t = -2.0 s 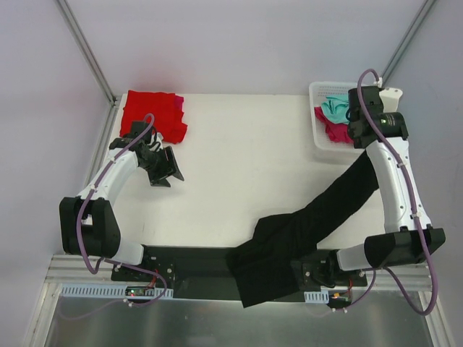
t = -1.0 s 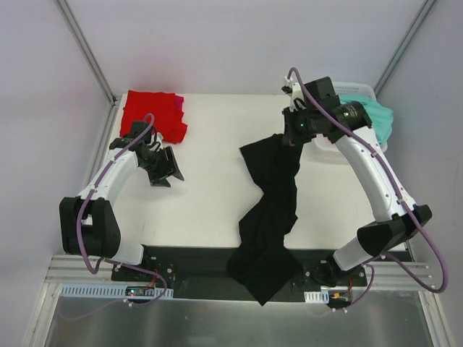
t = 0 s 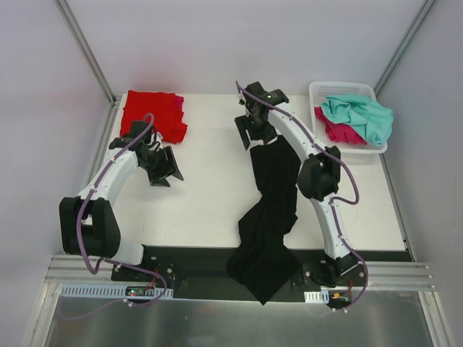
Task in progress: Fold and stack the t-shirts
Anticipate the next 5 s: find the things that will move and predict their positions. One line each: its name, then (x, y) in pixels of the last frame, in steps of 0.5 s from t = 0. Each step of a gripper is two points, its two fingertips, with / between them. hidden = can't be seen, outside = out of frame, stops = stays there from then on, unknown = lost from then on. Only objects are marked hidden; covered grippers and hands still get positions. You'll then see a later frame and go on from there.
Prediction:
robot's right gripper: (248, 149)/(265, 144) (255, 166)/(265, 164) (262, 167)/(262, 167) (296, 146)/(296, 146) (307, 157)/(307, 157) (290, 139)/(298, 137) (281, 150)/(287, 148) (273, 155)/(281, 152) (279, 153)/(287, 149) (280, 160)/(288, 155) (284, 160)/(287, 158)

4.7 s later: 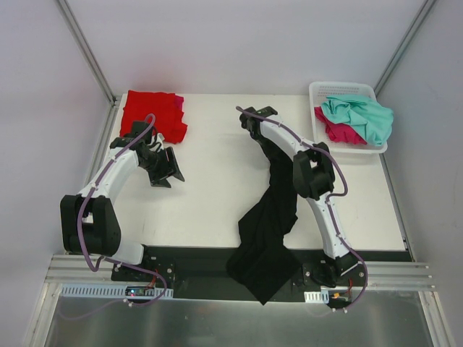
robot's right gripper: (282, 159)/(288, 156) (287, 162)/(287, 162) (286, 160)/(286, 160) (283, 143)/(283, 143) (277, 141)/(289, 136) (266, 163)/(283, 155) (273, 164)/(289, 156) (278, 165)/(286, 160) (280, 164)/(286, 160) (281, 163)/(286, 160) (281, 160)/(285, 157)

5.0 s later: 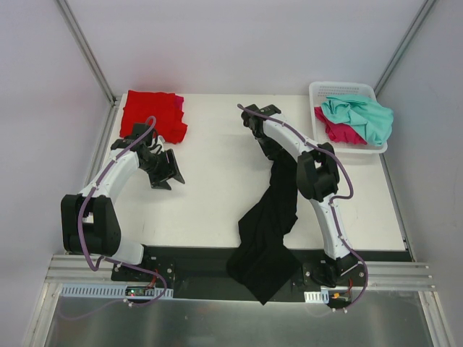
black t-shirt with daisy print: (273, 226) (273, 226) (273, 226) (273, 225) (275, 221) (277, 218) (277, 218) (276, 218) (276, 218) (266, 212) (252, 204)
robot's left gripper: (172, 187)/(184, 181) (172, 187)/(184, 181) (172, 188)/(184, 182) (172, 188)/(184, 182) (186, 192)/(202, 186) (217, 210)/(236, 209) (254, 246)/(269, 249) (257, 249)/(259, 249) (250, 248)/(254, 249) (235, 231)/(239, 231) (220, 214)/(224, 214)
robot's right gripper: (281, 160)/(285, 157) (282, 157)/(286, 155) (284, 154)/(286, 153) (286, 155)/(286, 155) (303, 125)/(303, 125) (316, 132)/(316, 132) (314, 132)/(314, 132) (307, 129)/(307, 129) (312, 127)/(312, 127) (308, 136)/(308, 136) (310, 155)/(310, 155)

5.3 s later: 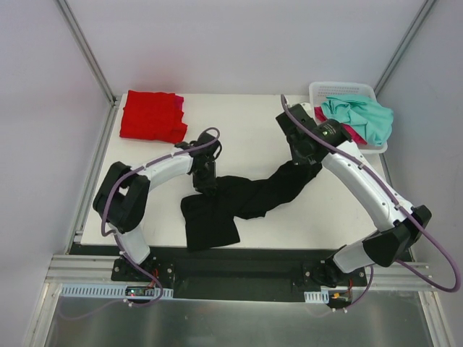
black t-shirt with daisy print: (243, 200) (243, 200) (243, 200) (243, 200) (243, 200) (243, 200) (243, 200) (243, 199) (244, 195) (244, 188) (247, 173)
robot's left gripper: (209, 194)/(214, 193) (198, 195)/(208, 194) (185, 236)/(195, 236) (180, 249)/(191, 248) (187, 246)/(197, 244) (187, 246)/(197, 244) (187, 248)/(194, 246) (192, 246)/(194, 246) (203, 195)/(204, 195) (168, 169)/(169, 169) (160, 147)/(161, 147)
robot's right gripper: (306, 157)/(306, 157) (304, 161)/(304, 161) (310, 158)/(310, 158) (308, 158)/(308, 158) (309, 157)/(309, 157) (310, 157)/(310, 157) (308, 158)/(308, 158) (308, 158)/(308, 158) (305, 169)/(305, 169) (329, 158)/(329, 158) (338, 135)/(338, 135)

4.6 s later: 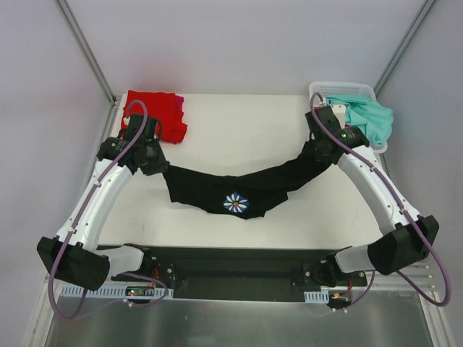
black t-shirt with daisy print: (245, 187) (248, 168) (245, 150) (242, 138) (219, 152) (239, 191) (225, 233) (211, 274) (232, 261) (240, 229) (243, 208)
robot's left gripper: (163, 168)/(164, 168) (161, 139)/(162, 139) (158, 107)/(159, 107) (150, 97)/(151, 96) (125, 106)/(126, 105) (116, 143)/(117, 142) (75, 199)/(76, 199) (23, 281)/(24, 282) (60, 206)/(61, 206) (142, 135)/(143, 134) (158, 117)/(159, 117)
robot's right gripper: (333, 156)/(333, 156) (336, 125)/(336, 125) (337, 101)/(337, 101) (344, 98)/(344, 98) (346, 118)/(346, 118) (383, 156)/(383, 156) (404, 181)/(404, 181) (421, 242)/(421, 242) (397, 202)/(397, 202) (349, 157)/(349, 157) (334, 136)/(334, 136)

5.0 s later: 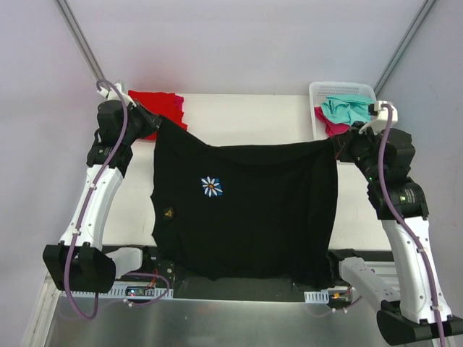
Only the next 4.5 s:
black t-shirt with daisy print: (243, 207) (228, 189) (224, 173) (227, 178) stops
robot's left gripper: (159, 116)/(159, 116) (163, 84)/(164, 84) (159, 72)/(181, 63) (157, 89)/(181, 81) (178, 154)/(199, 145) (185, 184)/(207, 176) (188, 205)/(211, 197) (188, 177)/(213, 173) (186, 186)/(210, 183) (186, 188)/(210, 183)
robot's right gripper: (333, 136)/(333, 136) (317, 118)/(317, 118) (307, 107)/(333, 108) (297, 112)/(324, 112) (282, 160)/(307, 160) (273, 192)/(296, 192) (269, 211)/(292, 209) (264, 180)/(286, 178) (267, 188)/(288, 187) (266, 193)/(287, 192)

